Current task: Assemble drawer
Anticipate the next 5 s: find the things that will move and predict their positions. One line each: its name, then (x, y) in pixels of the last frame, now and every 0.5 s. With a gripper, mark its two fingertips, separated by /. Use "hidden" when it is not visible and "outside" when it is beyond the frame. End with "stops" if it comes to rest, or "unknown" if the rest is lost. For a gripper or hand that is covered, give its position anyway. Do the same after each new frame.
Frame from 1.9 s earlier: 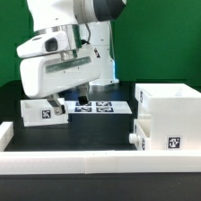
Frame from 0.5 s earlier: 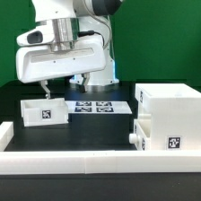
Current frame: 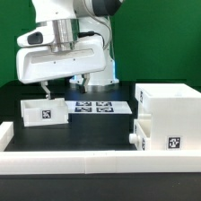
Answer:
small white drawer with knob: (45, 112) (45, 112) (45, 112) (46, 112) (47, 113) (54, 109) (64, 105) (70, 104) (78, 106) (88, 106) (95, 107)
gripper: (53, 99)/(80, 94) (53, 104)/(78, 100) (52, 114)/(76, 109) (53, 114)/(74, 110) (63, 112)/(65, 112) (66, 111)/(67, 111) (80, 102)/(82, 101) (82, 102)/(84, 101) (81, 104)/(82, 104) (82, 105)/(83, 105) (87, 107)/(87, 106)

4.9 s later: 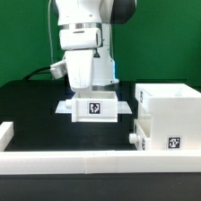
small white drawer with knob: (94, 107) (97, 110) (100, 113) (107, 114) (114, 116) (118, 117) (120, 118) (124, 120) (127, 120) (131, 120) (132, 120)
gripper: (86, 106)/(86, 105) (89, 109)/(89, 108) (90, 110)/(90, 109) (97, 111)/(97, 110) (100, 112)/(99, 111) (103, 114)/(102, 113) (105, 114)/(104, 113) (107, 117)/(107, 117) (110, 117)/(110, 116) (116, 116)/(115, 116) (116, 116)/(116, 116)

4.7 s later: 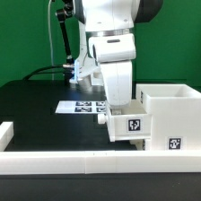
small white drawer with knob: (132, 120) (132, 120) (133, 120) (133, 120) (133, 119) (137, 119) (140, 118) (143, 118) (148, 118) (160, 118) (162, 119)
gripper: (116, 116)/(116, 116) (117, 119)/(115, 113) (115, 108)/(111, 99) (93, 95)/(91, 88) (89, 117)/(87, 106) (96, 125)/(94, 113) (99, 126)/(97, 114) (107, 124)/(103, 112) (117, 123)/(112, 111) (130, 122)/(123, 110) (134, 121)/(126, 108)

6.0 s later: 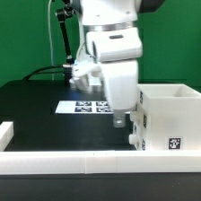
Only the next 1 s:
gripper: (120, 124)/(114, 111) (94, 110)/(92, 102) (95, 113)/(92, 104)

